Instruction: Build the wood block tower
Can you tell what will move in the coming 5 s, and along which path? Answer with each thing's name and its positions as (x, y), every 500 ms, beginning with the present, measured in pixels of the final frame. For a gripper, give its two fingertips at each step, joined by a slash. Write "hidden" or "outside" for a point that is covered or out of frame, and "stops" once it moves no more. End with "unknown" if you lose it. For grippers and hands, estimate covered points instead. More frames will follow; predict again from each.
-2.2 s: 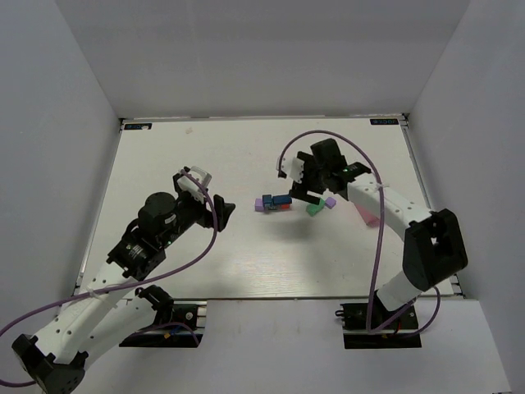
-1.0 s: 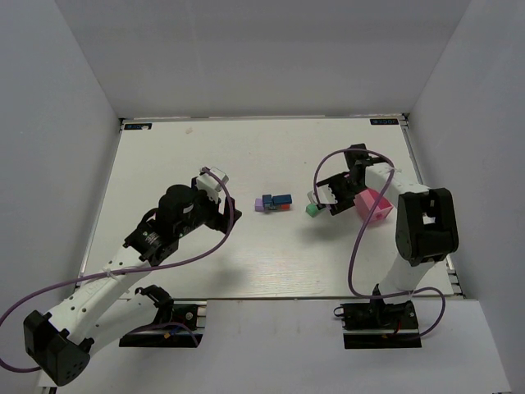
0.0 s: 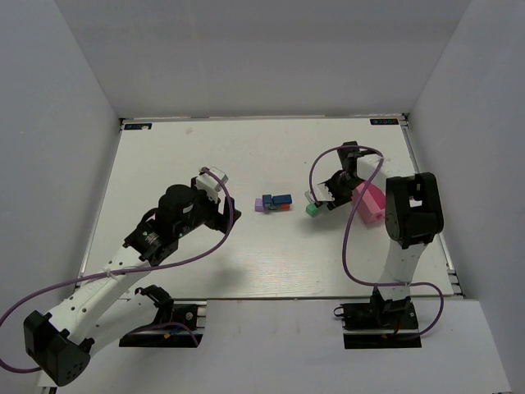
robot's right gripper: (333, 205)/(327, 195) (333, 207)/(328, 199) (333, 200)/(331, 191) (300, 206)/(300, 197) (288, 203)/(289, 194) (283, 202)/(284, 193) stops

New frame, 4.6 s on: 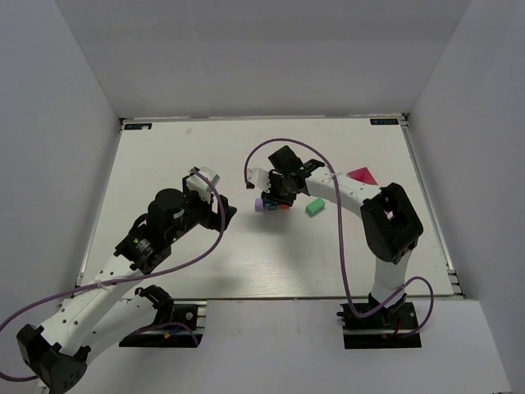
robot's right gripper: (280, 202)/(281, 193) (280, 205)/(282, 192) (280, 210)/(283, 186) (293, 200)/(300, 174) (313, 184)/(313, 184) (319, 211)/(310, 187) (316, 205)/(313, 197) (319, 211)/(313, 198) (319, 215)/(312, 201) (318, 211)/(312, 200) (316, 208)/(313, 199)

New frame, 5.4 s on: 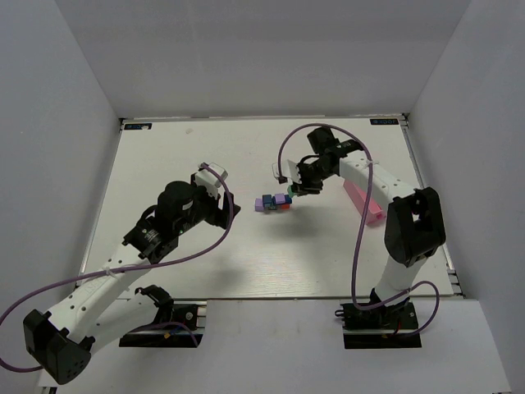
green rectangular block: (297, 190) (280, 195) (276, 195) stops
robot's left gripper: (220, 195)/(240, 207) (210, 190)/(231, 200) (206, 189)/(228, 199) (206, 189)/(228, 199) (206, 189)/(228, 199) (206, 189)/(228, 199) (206, 189)/(228, 199) (206, 189)/(228, 199) (206, 189)/(228, 199) (206, 189)/(229, 199) (210, 191)/(235, 205)
robot's right gripper: (299, 194)/(297, 185) (283, 198)/(281, 189) (276, 197)/(275, 189) (275, 199)/(275, 190) (275, 199)/(275, 190) (275, 199)/(275, 190) (274, 197)/(274, 188) (274, 198)/(274, 187) (273, 206)/(273, 182) (277, 200)/(278, 175) (310, 189)/(328, 167)

